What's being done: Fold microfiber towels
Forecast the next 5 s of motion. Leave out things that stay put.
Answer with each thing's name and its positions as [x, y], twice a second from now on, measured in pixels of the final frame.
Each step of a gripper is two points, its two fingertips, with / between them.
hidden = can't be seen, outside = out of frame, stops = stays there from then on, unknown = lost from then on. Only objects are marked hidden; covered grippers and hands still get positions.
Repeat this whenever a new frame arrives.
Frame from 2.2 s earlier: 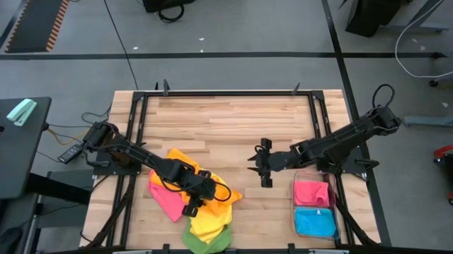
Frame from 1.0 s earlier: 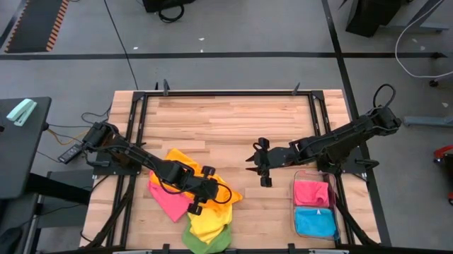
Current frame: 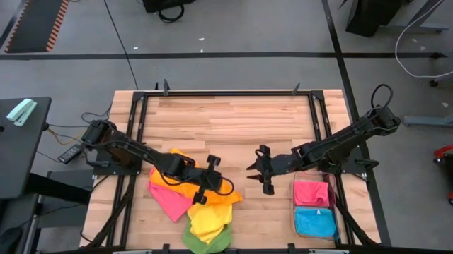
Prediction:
orange microfiber towel: [212, 183] [217, 181] [221, 179] [223, 177] [226, 173] [231, 157] [231, 151] stops
robot's left gripper: [222, 182]/[222, 182] [230, 158]/[230, 158] [234, 151]/[234, 152] [238, 146]/[238, 147] [246, 130]/[245, 132] [238, 108]/[238, 114] [227, 128]/[226, 136] [234, 140]/[234, 149] [240, 139]/[241, 147] [238, 138]/[239, 146] [239, 135]/[239, 140]
robot's right gripper: [247, 177]/[247, 169] [247, 177]/[247, 169] [247, 176]/[247, 168] [247, 176]/[247, 168] [248, 176]/[248, 168] [247, 172]/[247, 164] [249, 158]/[250, 151] stops

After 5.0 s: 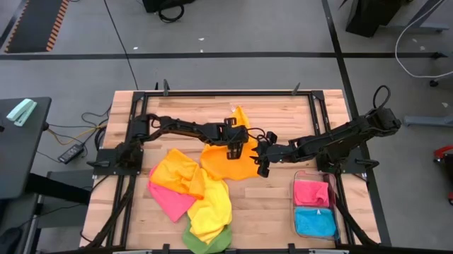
orange microfiber towel: [231, 150] [230, 148] [228, 144] stops
robot's left gripper: [239, 135]/[239, 140] [224, 121]/[224, 122] [200, 111]/[201, 112] [194, 107]/[194, 116] [204, 151]/[203, 158] [214, 171]/[211, 179] [212, 175]/[209, 182] [209, 175]/[206, 182] [207, 173]/[204, 180] [207, 174]/[204, 179] [203, 177]/[203, 177]

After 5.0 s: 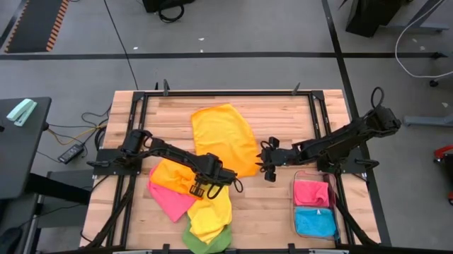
orange microfiber towel: [226, 142] [226, 142] [226, 143] [226, 144] [226, 144] [226, 144] [227, 151] [227, 158] [227, 164] [225, 169] [223, 174]
robot's left gripper: [203, 177]/[203, 177] [203, 177]/[203, 177] [203, 175]/[203, 176] [204, 175]/[203, 176] [204, 175]/[204, 176] [201, 174]/[201, 175] [203, 179]/[202, 180] [214, 189]/[213, 190] [210, 189]/[210, 190] stops
robot's right gripper: [255, 163]/[256, 156] [254, 167]/[254, 159] [255, 176]/[254, 167] [258, 179]/[256, 172] [259, 179]/[257, 174] [258, 176]/[258, 175] [262, 182]/[261, 180] [264, 187]/[263, 186] [265, 180]/[265, 179] [262, 193]/[260, 188] [258, 215]/[253, 205]

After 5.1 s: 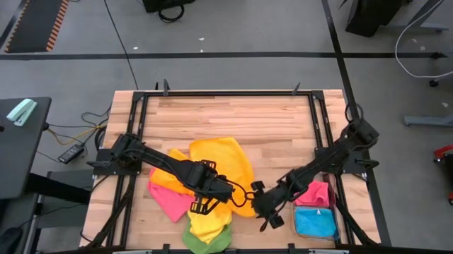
orange microfiber towel: [223, 175] [223, 175] [223, 175] [228, 181] [241, 188] [242, 153] [237, 136] [235, 149] [234, 160] [234, 162] [235, 155]
robot's left gripper: [207, 189]/[207, 190] [208, 189]/[207, 191] [209, 190]/[209, 191] [210, 191]/[210, 192] [211, 188]/[211, 188] [215, 133]/[215, 133] [217, 78]/[217, 79] [212, 146]/[212, 147] [214, 184]/[214, 185] [213, 181]/[213, 183] [211, 154]/[210, 156]
robot's right gripper: [257, 218]/[252, 208] [255, 217]/[251, 210] [252, 215]/[252, 215] [259, 205]/[259, 205] [278, 186]/[277, 186] [268, 130]/[268, 129] [263, 74]/[263, 74] [263, 145]/[263, 144] [264, 186]/[264, 186] [264, 185]/[264, 184] [257, 153]/[257, 153]

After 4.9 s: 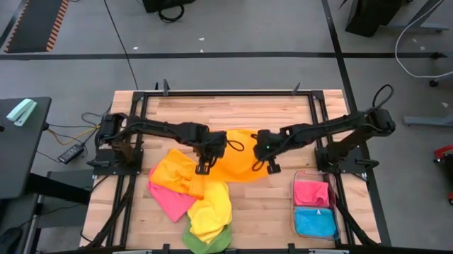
orange microfiber towel: [235, 156] [236, 150] [235, 149] [235, 147] [235, 146] [236, 145] [235, 146] [233, 145] [230, 144] stops
robot's left gripper: [212, 160]/[212, 160] [211, 138]/[211, 139] [208, 133]/[208, 134] [205, 133]/[205, 134] [206, 129]/[206, 131] [209, 129]/[210, 136] [214, 147]/[213, 153] [204, 149]/[202, 154] [201, 137]/[200, 141] [211, 149]/[211, 152] [209, 136]/[209, 138]
robot's right gripper: [257, 158]/[257, 158] [255, 141]/[255, 141] [255, 130]/[255, 130] [256, 129]/[256, 128] [260, 133]/[260, 128] [265, 128]/[266, 120] [259, 144]/[259, 136] [258, 156]/[258, 148] [254, 144]/[254, 136] [260, 143]/[261, 136] [260, 150]/[262, 144]

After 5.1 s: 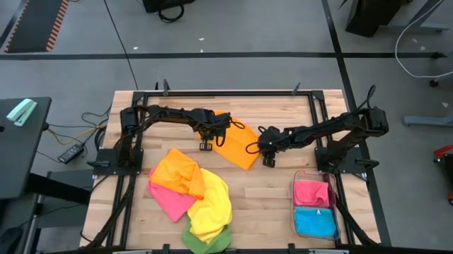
orange microfiber towel: [229, 140] [229, 140] [229, 141] [229, 150] [230, 157] stops
robot's left gripper: [209, 133]/[209, 135] [219, 137]/[219, 139] [222, 152]/[222, 153] [223, 162]/[222, 163] [222, 164]/[222, 165] [231, 166]/[231, 167] stops
robot's right gripper: [260, 152]/[261, 146] [258, 164]/[257, 158] [257, 143]/[258, 136] [259, 162]/[258, 156] [256, 177]/[256, 170] [256, 177]/[255, 169] [262, 173]/[262, 161] [259, 184]/[256, 172] [254, 185]/[250, 172] [257, 182]/[253, 168] [257, 183]/[254, 169]

